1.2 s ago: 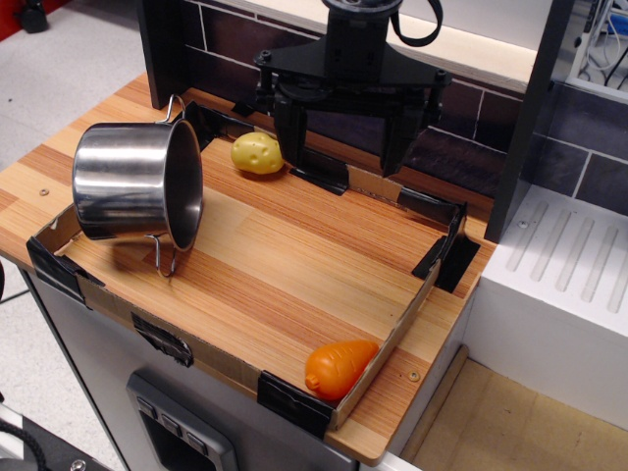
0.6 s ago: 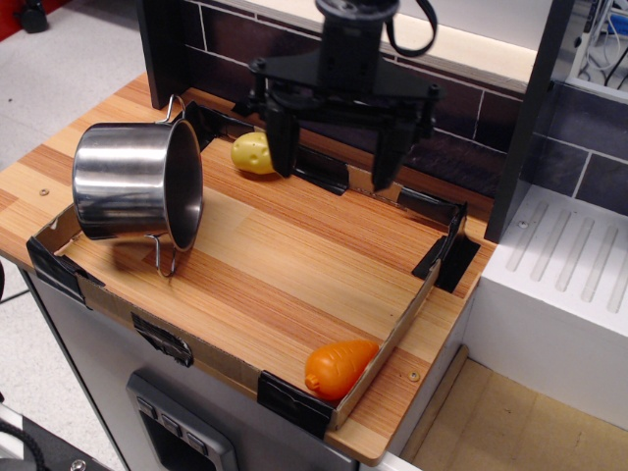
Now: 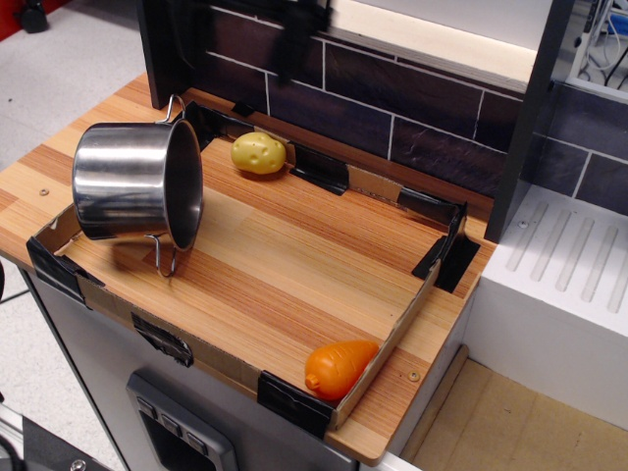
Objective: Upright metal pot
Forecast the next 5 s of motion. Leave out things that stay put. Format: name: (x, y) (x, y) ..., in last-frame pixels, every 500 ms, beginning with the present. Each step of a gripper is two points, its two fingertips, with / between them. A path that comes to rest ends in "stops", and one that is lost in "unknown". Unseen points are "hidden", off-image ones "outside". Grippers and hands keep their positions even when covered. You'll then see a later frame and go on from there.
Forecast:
stainless steel pot: (139, 184) (139, 184) (139, 184) (136, 190) (131, 202) (147, 196) (175, 175) (207, 166) (224, 175) (214, 198) (194, 223)
black robot gripper: (193, 65)/(282, 82) (160, 70)/(239, 88) (144, 93)/(218, 114) (135, 117)/(207, 145) (135, 136)/(199, 169) (151, 129)/(199, 153) (169, 108)/(203, 118) (176, 107)/(212, 105) (182, 121)/(218, 114) (177, 139)/(225, 139) (161, 155)/(230, 165)

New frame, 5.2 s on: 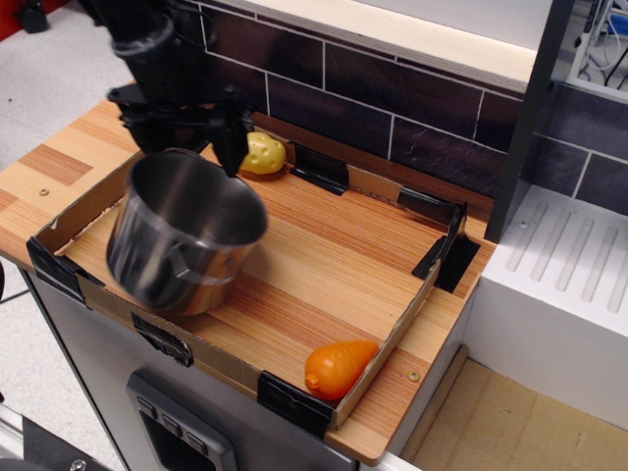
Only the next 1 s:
stainless steel pot: (185, 233) (176, 237) (170, 240)
black robot gripper: (154, 162)/(232, 176) (135, 129)/(210, 138) (124, 110)/(197, 116)

